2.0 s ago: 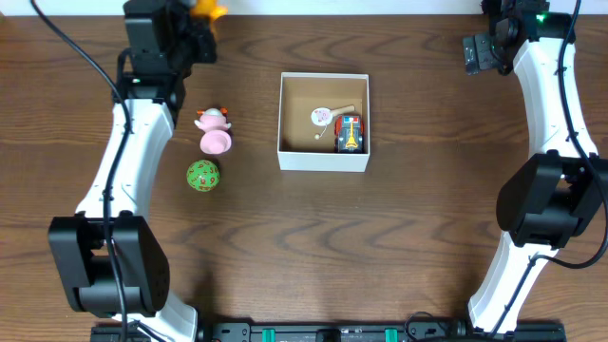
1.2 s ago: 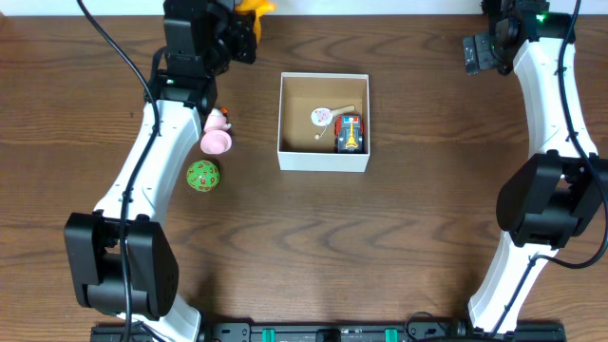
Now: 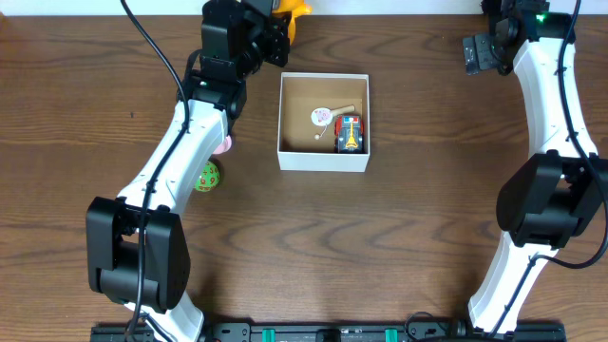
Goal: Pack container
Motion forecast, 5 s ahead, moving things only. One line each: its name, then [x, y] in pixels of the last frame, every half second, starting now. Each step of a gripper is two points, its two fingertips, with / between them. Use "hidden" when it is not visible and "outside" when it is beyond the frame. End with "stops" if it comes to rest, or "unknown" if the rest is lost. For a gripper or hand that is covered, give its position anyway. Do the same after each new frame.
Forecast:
orange toy airplane: [286, 13] [286, 13] [286, 13] [286, 13] [286, 13] [286, 13] [286, 15] [287, 18] [309, 50] [326, 77] [328, 87]
robot's left gripper: [284, 12]/[286, 13] [284, 12]/[286, 13] [284, 12]/[286, 13] [284, 12]/[286, 13] [284, 12]/[286, 13] [284, 12]/[286, 13] [284, 12]/[286, 13] [284, 24]/[286, 25] [292, 61]/[294, 62] [315, 84]/[317, 86] [317, 94]/[317, 96]

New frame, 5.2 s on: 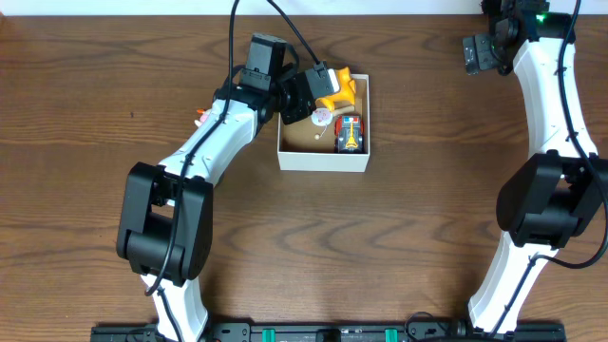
pink toy duck: [214, 131] [214, 131] [214, 131] [214, 131] [214, 131] [214, 132] [214, 133] [215, 133] [216, 117] [235, 63] [258, 72]
robot's left gripper: [319, 90]/[319, 92] [325, 78]/[330, 99] [317, 51]/[326, 77] [224, 41]/[254, 58] [203, 91]/[236, 95] [196, 121]/[223, 121] [196, 127]/[223, 125] [211, 134]/[219, 134] [213, 114]/[214, 114] [239, 57]/[240, 58] [281, 74]/[282, 74]

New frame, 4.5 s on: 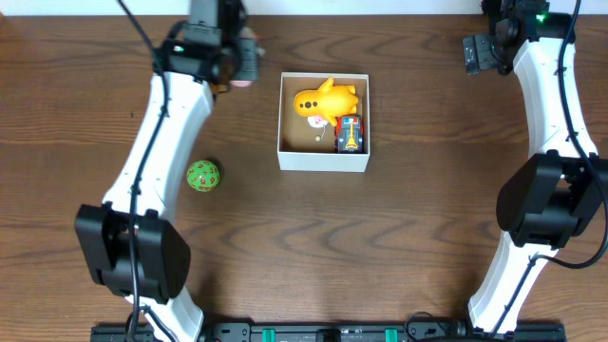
pink toy duck: [239, 61] [259, 72] [278, 84] [295, 98] [298, 121] [297, 133] stops
robot's left gripper: [245, 58]/[246, 58] [281, 74]/[282, 74] [282, 77]/[283, 77] [299, 94]/[300, 94] [297, 114]/[298, 114] [281, 119]/[306, 119] [189, 123]/[224, 115] [192, 170]/[226, 161] [181, 177]/[225, 165] [183, 181]/[226, 168] [192, 178]/[222, 170]

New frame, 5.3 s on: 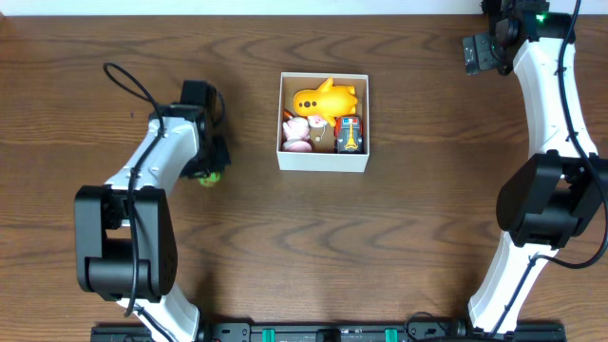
green patterned ball: [207, 170] [235, 64] [292, 79] [317, 111] [320, 124] [322, 135] stops
robot's left gripper: [202, 167]/[212, 164] [232, 56]/[244, 53] [302, 82]/[313, 82] [314, 109]/[325, 110] [304, 115]/[333, 117] [303, 112]/[337, 115] [288, 105]/[324, 106] [199, 73]/[238, 65] [117, 82]/[162, 62] stops

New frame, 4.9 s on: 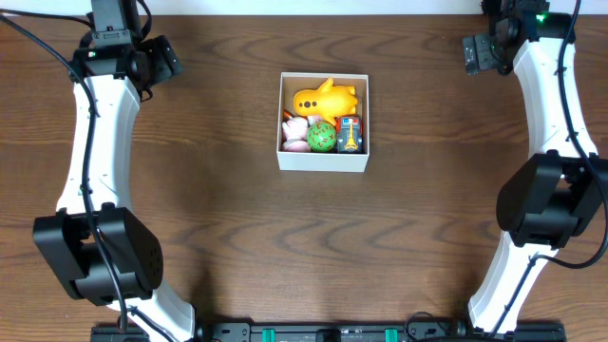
robot's right gripper: [475, 57]/[526, 46] [475, 57]/[526, 46] [474, 55]/[524, 44] outside outside [445, 91]/[515, 69] [436, 168]/[496, 151] [426, 192]/[481, 176] [421, 198]/[473, 182] [423, 198]/[476, 184] [429, 196]/[483, 184]

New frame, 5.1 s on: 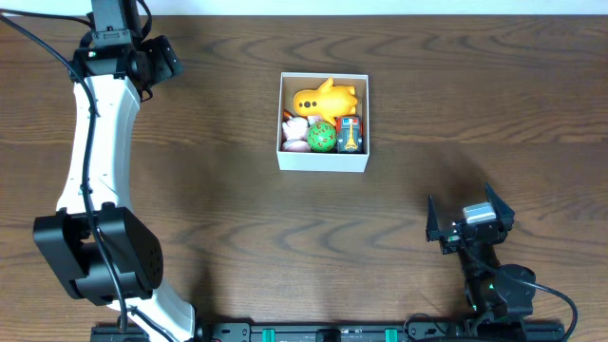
robot's left gripper: [118, 82]/[164, 62] [118, 82]/[164, 62] [119, 84]/[164, 65] [115, 83]/[160, 63] [44, 100]/[106, 67] [77, 169]/[131, 139] [102, 190]/[149, 164] [113, 196]/[157, 172] [126, 196]/[171, 176] [138, 198]/[182, 181] [152, 204]/[195, 189]

